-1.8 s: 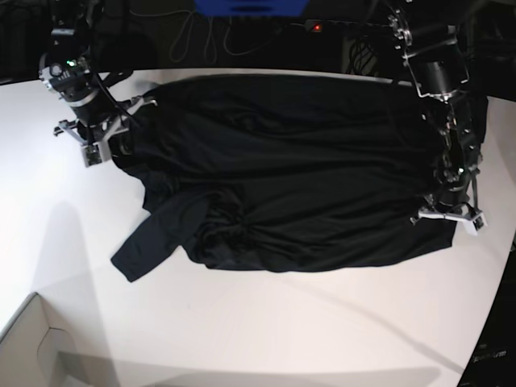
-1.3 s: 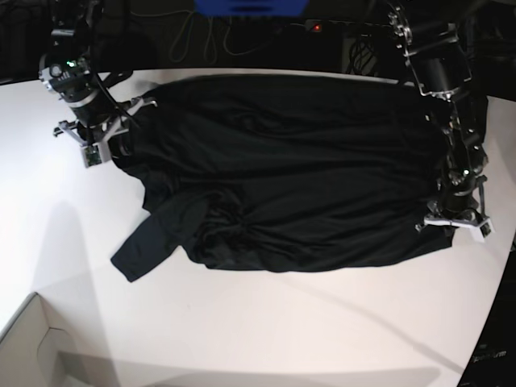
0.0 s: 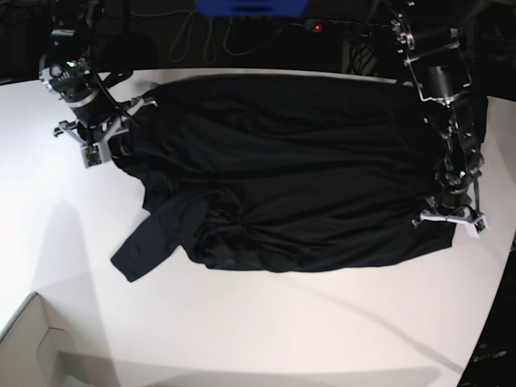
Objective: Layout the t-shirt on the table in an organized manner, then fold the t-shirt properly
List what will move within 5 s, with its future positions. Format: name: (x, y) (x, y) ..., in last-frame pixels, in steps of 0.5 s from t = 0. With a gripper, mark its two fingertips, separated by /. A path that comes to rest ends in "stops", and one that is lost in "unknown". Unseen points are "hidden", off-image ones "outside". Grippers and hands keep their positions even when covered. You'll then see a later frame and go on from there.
black long-sleeved t-shirt: (297, 173) (297, 173) (297, 173) (297, 173) (298, 174) (299, 175) (299, 175) (299, 176) (298, 185) (294, 195) (295, 198)
robot's left gripper: (441, 223)/(440, 224) (448, 241)/(447, 242) (449, 240)/(448, 241) (449, 240)/(448, 240) (453, 250)/(452, 250) (458, 260)/(457, 261) (457, 258)/(456, 259) (458, 264)/(458, 265) (476, 320)/(475, 321) (468, 301)/(467, 302) (464, 293)/(464, 294)
robot's right gripper: (128, 150)/(118, 153) (121, 198)/(105, 201) (204, 206)/(182, 216) (205, 205)/(187, 214) (188, 246)/(184, 248) (207, 222)/(181, 234) (206, 211)/(186, 220) (179, 251)/(177, 252) (141, 354)/(139, 355) outside outside

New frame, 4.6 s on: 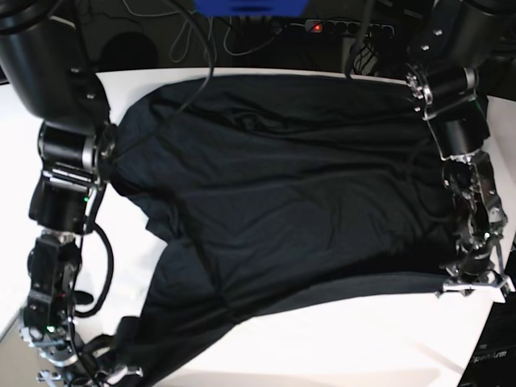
robot's left gripper: (463, 294)/(462, 295) (464, 289)/(463, 290) (461, 269)/(460, 270) (465, 259)/(454, 268) (467, 255)/(454, 264) (439, 212)/(426, 220) (440, 206)/(427, 215) (439, 202)/(426, 211) (450, 229)/(437, 237) (447, 251)/(436, 261) (447, 250)/(436, 259)
robot's right gripper: outside outside (228, 385)/outside (201, 309)/(178, 321) (191, 238)/(169, 251) (204, 235)/(183, 247) (196, 252)/(195, 253) (134, 317)/(133, 317) (138, 288)/(118, 292) (170, 210)/(146, 217) (168, 199)/(144, 206)

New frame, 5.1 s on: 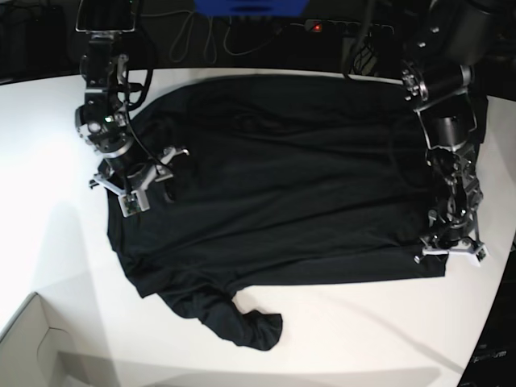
robot's left gripper: (447, 249)/(436, 258) (448, 249)/(437, 259) (458, 249)/(448, 260) (457, 240)/(447, 251) (449, 244)/(438, 255) (445, 255)/(445, 255) (451, 249)/(439, 260) (450, 249)/(439, 259) (445, 254)/(444, 255) (459, 312)/(458, 313) (461, 300)/(446, 316)
robot's right gripper: (168, 198)/(144, 205) (168, 198)/(144, 205) (168, 197)/(144, 204) (169, 196)/(145, 203) (170, 194)/(146, 200) (170, 193)/(146, 200) (170, 193)/(146, 200) (171, 192)/(146, 199) (171, 192)/(146, 199) (171, 191)/(147, 198) (169, 175)/(145, 182)

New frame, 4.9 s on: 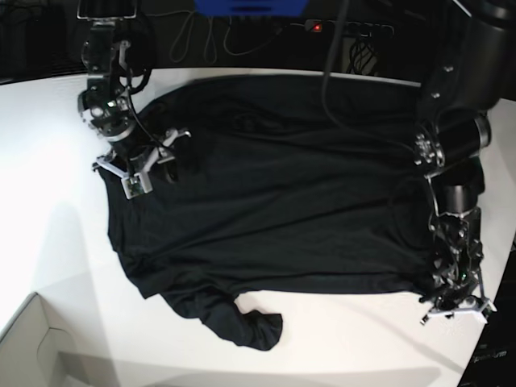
black long-sleeved t-shirt: (289, 193) (288, 193) (288, 193) (288, 193) (288, 193) (280, 194) stops
robot's left gripper: (453, 306)/(446, 314) (465, 283)/(442, 309) (449, 250)/(432, 264) (437, 247)/(425, 256) (456, 249)/(444, 259) (453, 249)/(439, 257) (425, 188)/(411, 195) (444, 214)/(431, 222) (460, 239)/(446, 248) (446, 194)/(433, 202) (453, 214)/(440, 222)
robot's right gripper: (170, 179)/(146, 187) (158, 171)/(133, 179) (164, 167)/(138, 174) (170, 153)/(144, 159) (162, 161)/(137, 168) (143, 176)/(120, 179) (123, 187)/(100, 188) (123, 181)/(98, 183) (126, 164)/(100, 166) (160, 167)/(135, 172) (165, 148)/(139, 153)

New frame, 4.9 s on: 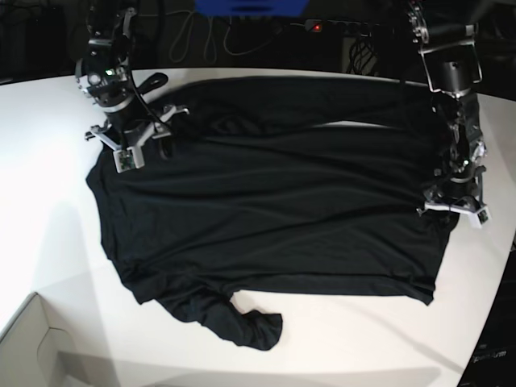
robot's left gripper: (451, 212)/(438, 220) (450, 236)/(438, 245) (463, 233)/(449, 241) (466, 169)/(451, 175) (463, 109)/(446, 113) (482, 87)/(462, 98) (477, 88)/(459, 99) (467, 97)/(457, 102) (466, 104)/(465, 104) (485, 117)/(484, 118) (506, 118)/(505, 119)
robot's right gripper: (164, 154)/(139, 159) (162, 152)/(137, 157) (149, 156)/(123, 161) (151, 138)/(125, 144) (153, 140)/(127, 145) (153, 145)/(127, 150) (153, 145)/(127, 150) (153, 143)/(127, 149) (170, 130)/(144, 137) (190, 111)/(160, 121) (192, 108)/(162, 119)

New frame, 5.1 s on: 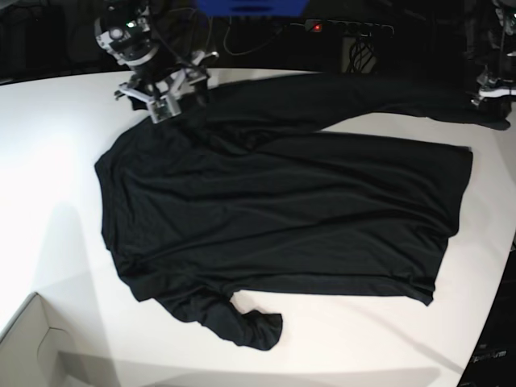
black long-sleeved t-shirt: (281, 194) (281, 194) (281, 194) (281, 194) (281, 193) (281, 195) (280, 202) (279, 215) (279, 222) (280, 223) (281, 228)
robot's left gripper: (498, 118)/(498, 119) (494, 116)/(493, 116) (494, 115)/(493, 116) (493, 113)/(492, 113) (492, 109)/(491, 110) (493, 112)/(492, 112) (497, 134)/(496, 135) (501, 161)/(501, 162) (486, 163)/(485, 164) (487, 173)/(487, 173) (490, 186)/(490, 187)
robot's right gripper: (202, 101)/(172, 112) (187, 104)/(157, 114) (189, 100)/(159, 109) (185, 104)/(168, 109) (174, 100)/(172, 100) (160, 111)/(158, 112) (155, 124)/(154, 124) (154, 169)/(153, 169) (165, 197)/(164, 198) (166, 213)/(165, 213) (147, 219)/(146, 219)

